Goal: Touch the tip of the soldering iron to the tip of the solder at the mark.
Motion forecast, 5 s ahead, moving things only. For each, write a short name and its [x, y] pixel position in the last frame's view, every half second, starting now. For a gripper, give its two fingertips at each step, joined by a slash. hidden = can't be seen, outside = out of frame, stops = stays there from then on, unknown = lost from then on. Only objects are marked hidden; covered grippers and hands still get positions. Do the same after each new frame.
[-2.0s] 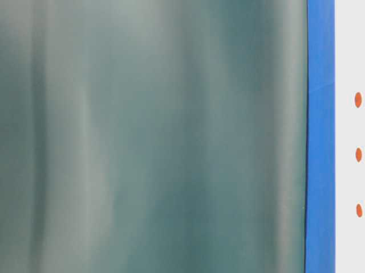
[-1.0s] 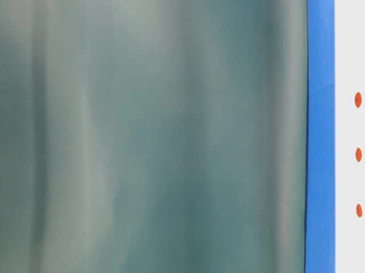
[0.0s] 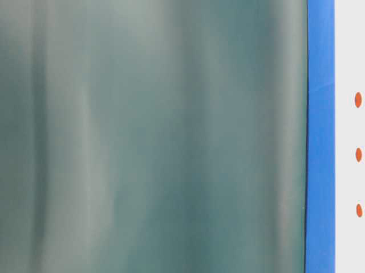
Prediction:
red soldering iron: hidden hidden hidden hidden hidden hidden [330, 15] [312, 24] [295, 34] [297, 33] [298, 34]
yellow solder wire: hidden hidden hidden hidden hidden hidden [341, 242] [327, 236] [315, 231] [331, 236] [357, 247]
left gripper: outside outside outside outside outside outside outside outside [308, 251]/[309, 257] [320, 260]/[323, 266] [346, 268]/[348, 272]

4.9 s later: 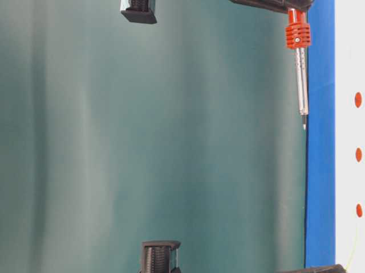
red soldering iron: [298, 33] [299, 37] [308, 64] [318, 90] [327, 116] stops
yellow solder wire: [355, 246] [364, 250] [364, 250] [364, 250] [364, 250] [364, 250] [364, 250] [364, 250] [364, 250] [362, 247] [352, 250]
left gripper: [343, 267]/[346, 272] [355, 270]/[357, 272] [355, 271]/[357, 272] [356, 271]/[357, 272] [356, 271]/[358, 272] [356, 272]/[358, 272] [356, 272]/[358, 272] [355, 272]/[357, 272] [354, 271]/[356, 272] [349, 271]/[351, 272] [346, 272]/[348, 272]
right gripper: [313, 3]/[310, 0] [314, 8]/[311, 3] [321, 36]/[318, 31] [328, 64]/[325, 59] [335, 91]/[332, 86] stops

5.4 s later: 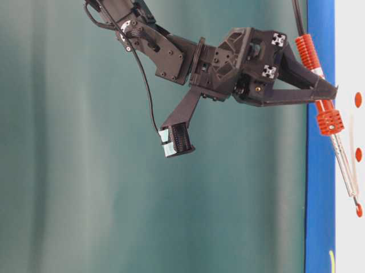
red soldering iron: [328, 118] [313, 88] [303, 57] [303, 43] [308, 40] [314, 40] [321, 46] [332, 58] [333, 59] [335, 60] [336, 60]
yellow solder wire: [333, 262] [333, 263] [334, 262] [325, 242] [331, 223] [342, 218] [346, 219] stops
left gripper: outside outside outside [313, 241]/[314, 247] [333, 219]/[335, 225] [350, 207]/[352, 213] [355, 208]/[357, 213] stops
right gripper: [336, 92]/[334, 87] [322, 62]/[319, 57] [312, 30]/[309, 25] [312, 16]/[309, 10] [317, 12]/[314, 7] [323, 12]/[320, 7] [330, 18]/[327, 12] [340, 30]/[337, 25] [342, 31]/[340, 25] [344, 31]/[342, 26] [346, 32]/[343, 27]

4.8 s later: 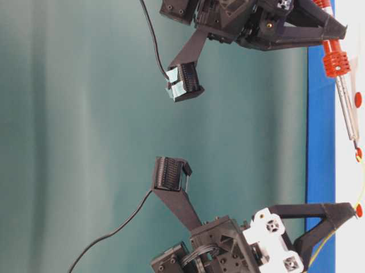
red soldering iron: [336, 60] [336, 60] [336, 60] [336, 60] [336, 60] [336, 60] [327, 47] [304, 13] [302, 4] [308, 3] [314, 4]
yellow solder wire: [346, 219] [346, 219] [346, 219] [345, 218] [340, 219] [328, 227] [323, 237] [323, 237] [317, 217] [309, 188] [312, 182]
left gripper: [354, 208]/[355, 213] [354, 208]/[356, 214] [355, 208]/[356, 214] [354, 207]/[355, 213] [349, 207]/[350, 213] [331, 222]/[333, 228] [318, 245]/[320, 252] [317, 245]/[319, 251] [322, 210]/[324, 216] [331, 160]/[333, 165] [342, 144]/[343, 149]

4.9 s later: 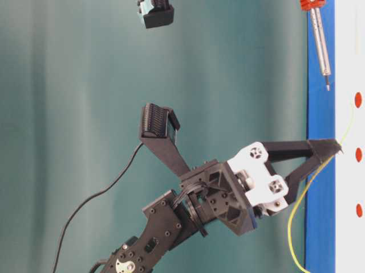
red soldering iron: [313, 4] [318, 4] [327, 7] [334, 10] [335, 10] [336, 10] [337, 10] [337, 10] [336, 12] [321, 10] [281, 5]
yellow solder wire: [310, 181] [318, 182] [321, 183] [321, 183] [322, 184] [323, 185] [323, 185] [323, 185] [298, 201] [295, 213] [294, 213]
left gripper: [339, 144]/[341, 149] [350, 143]/[351, 148] [354, 143]/[356, 148] [356, 144]/[357, 149] [357, 144]/[358, 149] [358, 145]/[359, 150] [358, 145]/[360, 150] [358, 145]/[360, 150] [308, 186]/[310, 191] [298, 206]/[300, 212] [294, 208]/[297, 214]

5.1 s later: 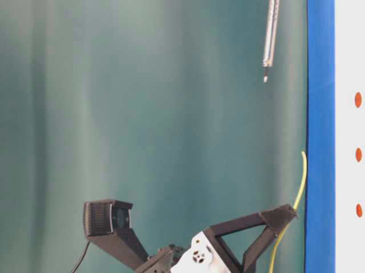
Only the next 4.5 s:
red soldering iron: [274, 5] [260, 2] hidden hidden hidden hidden hidden hidden hidden hidden
yellow solder wire: [293, 212] [305, 212] hidden hidden hidden hidden hidden hidden hidden hidden
left gripper: [294, 208]/[297, 214] [301, 220]/[305, 227] outside outside outside outside outside outside outside outside

